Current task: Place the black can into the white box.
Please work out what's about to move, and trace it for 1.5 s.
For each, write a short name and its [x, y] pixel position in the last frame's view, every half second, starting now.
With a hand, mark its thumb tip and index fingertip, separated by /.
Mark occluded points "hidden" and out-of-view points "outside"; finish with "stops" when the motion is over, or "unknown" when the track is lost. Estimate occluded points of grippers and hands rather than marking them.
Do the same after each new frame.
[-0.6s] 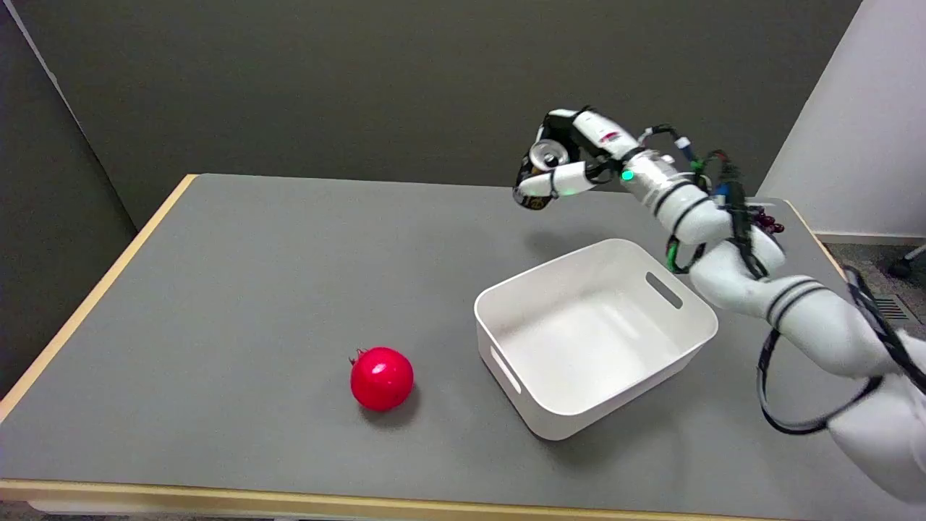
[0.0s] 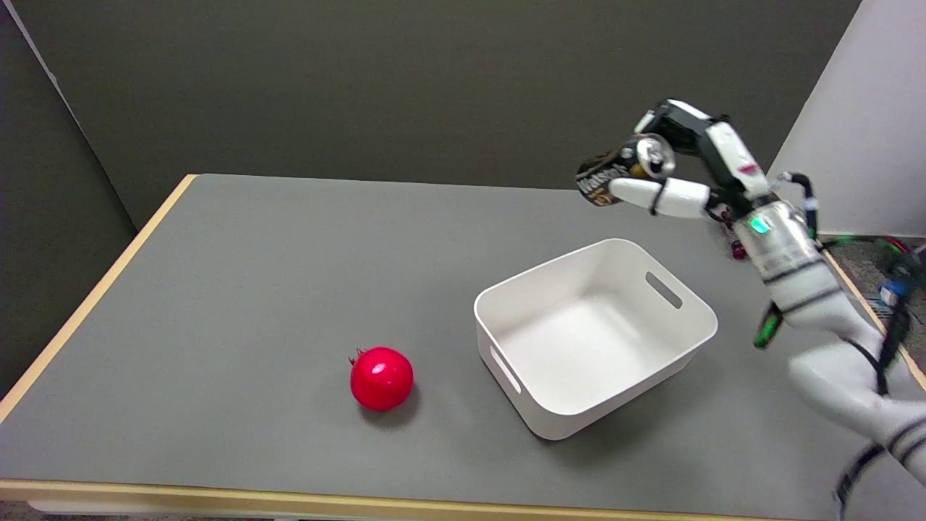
black can: [624, 171] [653, 232] [608, 321] [569, 316]
white robot hand: [612, 187]/[635, 136] [647, 255]/[668, 198] [658, 258]/[681, 195] [663, 239]/[687, 185]

